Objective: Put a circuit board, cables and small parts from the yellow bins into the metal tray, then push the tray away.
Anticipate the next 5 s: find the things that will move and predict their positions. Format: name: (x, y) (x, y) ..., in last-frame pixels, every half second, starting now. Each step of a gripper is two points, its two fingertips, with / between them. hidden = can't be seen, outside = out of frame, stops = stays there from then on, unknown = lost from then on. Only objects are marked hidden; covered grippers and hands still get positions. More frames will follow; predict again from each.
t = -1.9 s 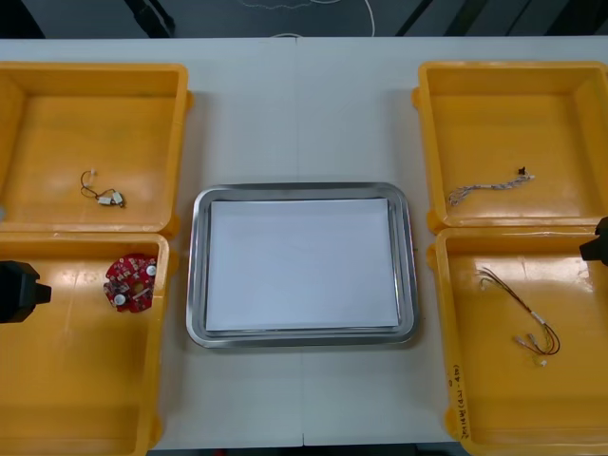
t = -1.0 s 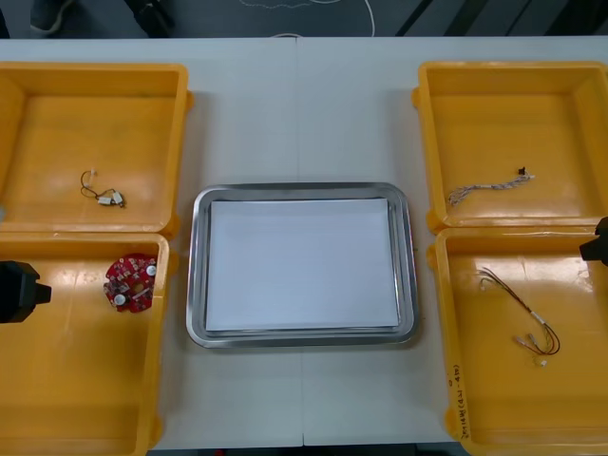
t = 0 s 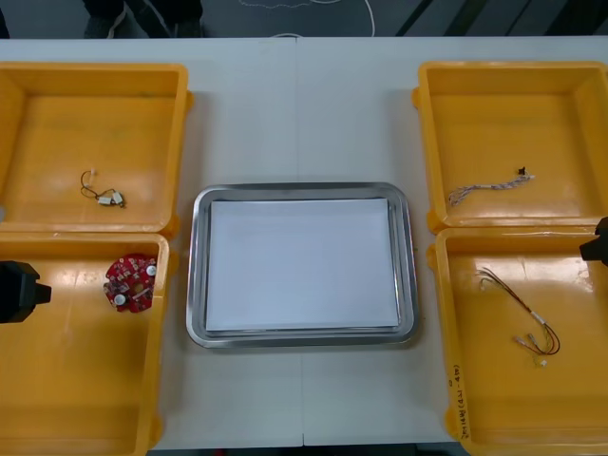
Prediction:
robot's left gripper: (52, 294)/(16, 295) (52, 294)/(16, 295) (52, 294)/(16, 295) (52, 294)/(16, 295) (52, 294)/(16, 295) (52, 294)/(16, 295) (52, 293)/(16, 295) (50, 292)/(14, 293) (74, 269)/(41, 287) (115, 263)/(84, 278) (124, 274)/(92, 288)
robot's right gripper: (575, 255)/outside (575, 255)/outside (575, 255)/outside (575, 255)/outside (575, 255)/outside (575, 255)/outside (576, 258)/outside (593, 286)/outside (578, 290)/(606, 274) (557, 284)/(585, 270) (533, 297)/(559, 283)

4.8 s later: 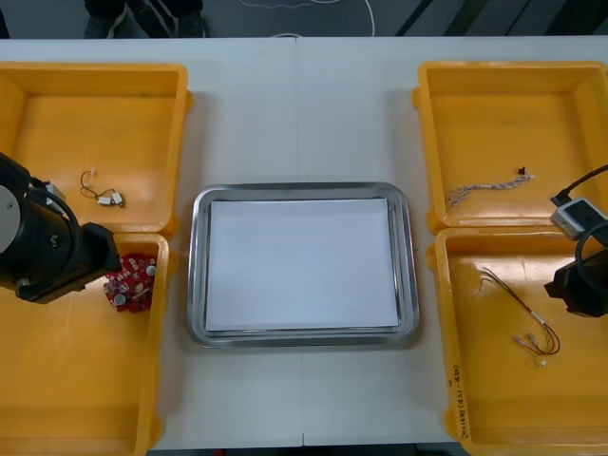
red circuit board: (131, 282) (131, 282) (131, 282) (131, 282) (131, 282) (131, 282) (131, 282) (131, 282) (131, 282) (131, 284) (121, 290)
long multicolored wire harness: (526, 317) (526, 317) (526, 317) (526, 317) (528, 315) (530, 313) (529, 313) (538, 321) (553, 321) (543, 309) (522, 288)
robot's left gripper: (122, 268)/(90, 283) (118, 278)/(86, 293) (117, 285)/(86, 300) (124, 288)/(94, 304) (130, 289)/(99, 303) (136, 289)/(106, 303) (137, 281)/(108, 296) (136, 287)/(107, 301) (135, 289)/(115, 299) (128, 292)/(121, 296) (122, 300)/(115, 304)
robot's right gripper: (541, 291)/(568, 276) (523, 305)/(547, 291) (520, 318)/(543, 303) (516, 320)/(538, 304) (514, 323)/(535, 307) (528, 315)/(529, 314) (526, 316)/(527, 316) (541, 325)/(542, 324) (552, 321)/(554, 320) (547, 318)/(549, 318) (517, 288)/(519, 287)

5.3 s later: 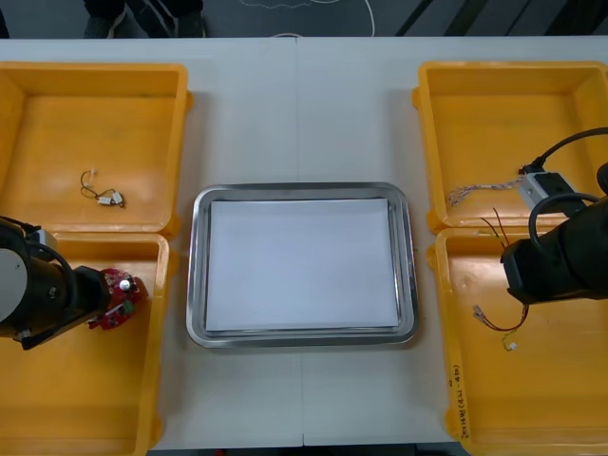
red circuit board: (108, 298) (67, 322) (60, 328) (62, 329) (66, 331) stops
long multicolored wire harness: (507, 282) (482, 270) (472, 268) stops
robot's left gripper: (102, 307)/(94, 311) (52, 328)/(43, 332) (47, 342)/(38, 346) (52, 337)/(43, 342) (58, 335)/(40, 344) (67, 329)/(34, 345) (88, 324)/(54, 336) (110, 330)/(78, 346) (113, 319)/(83, 335) (104, 322)/(74, 340) (103, 326)/(73, 344)
robot's right gripper: (510, 286)/(512, 286) (486, 276)/(488, 276) (472, 272)/(474, 272) stops

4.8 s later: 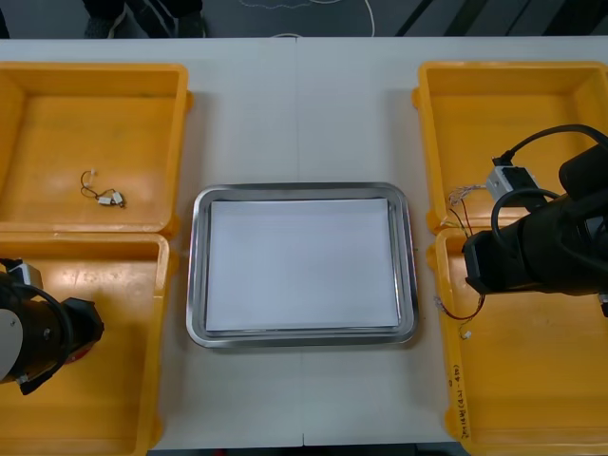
red circuit board: (67, 333) (67, 333) (67, 333) (69, 331) (69, 328) (53, 320) (42, 309) (80, 251) hidden hidden hidden
robot's left gripper: (103, 326)/(73, 343) (103, 324)/(75, 342) (104, 324)/(75, 342) (111, 327)/(82, 344) (99, 334)/(94, 337) (85, 329)/(80, 332) (65, 327)/(59, 330) (106, 262)/(100, 264) (199, 248)/(193, 249) (237, 264)/(231, 266) (255, 295)/(249, 296)

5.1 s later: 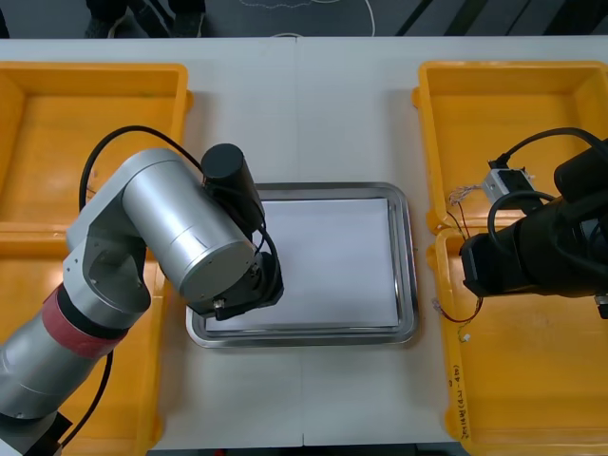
long multicolored wire harness: (465, 273) (465, 273) (465, 273) (465, 273) (465, 273) (462, 272) (457, 269) (441, 262) (403, 251) (360, 254) hidden
robot's left gripper: (254, 301)/(248, 302) (261, 308)/(255, 309) (264, 306)/(259, 307) (267, 316)/(262, 317) (281, 316)/(250, 318) (278, 297)/(245, 299) (245, 224)/(212, 234) (191, 170)/(159, 185) (130, 164)/(99, 178) (119, 170)/(90, 183) (112, 178)/(84, 188)
robot's right gripper: (468, 278)/(469, 278) (468, 278)/(469, 278) (468, 278)/(469, 278) (468, 278)/(469, 278) (468, 278)/(469, 278) (468, 278)/(470, 278) (468, 277)/(469, 276) (446, 265)/(447, 264) (414, 250)/(415, 248) (368, 250)/(369, 248) (356, 265)/(356, 263)

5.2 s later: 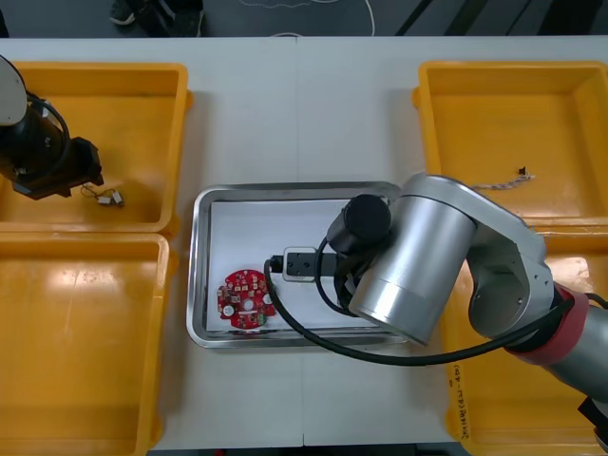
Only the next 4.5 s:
short cable with white connectors: (102, 191) (102, 191) (101, 193) (98, 188) (94, 167) (86, 164) stops
robot's left gripper: (105, 181)/(77, 191) (100, 179)/(73, 190) (91, 185)/(81, 189) (88, 178)/(87, 178) (80, 142)/(79, 142) (81, 133)/(63, 140) (100, 151)/(72, 162) (105, 157)/(77, 167) (94, 172)/(65, 176) (93, 164)/(64, 168)
robot's right gripper: (348, 275)/(348, 273) (337, 288)/(337, 286) (337, 288)/(337, 287) (337, 301)/(333, 270) (344, 303)/(341, 270) (393, 245)/(398, 212) (474, 179)/(489, 150) (528, 165)/(535, 134) (525, 159)/(529, 129) (503, 171)/(504, 142)

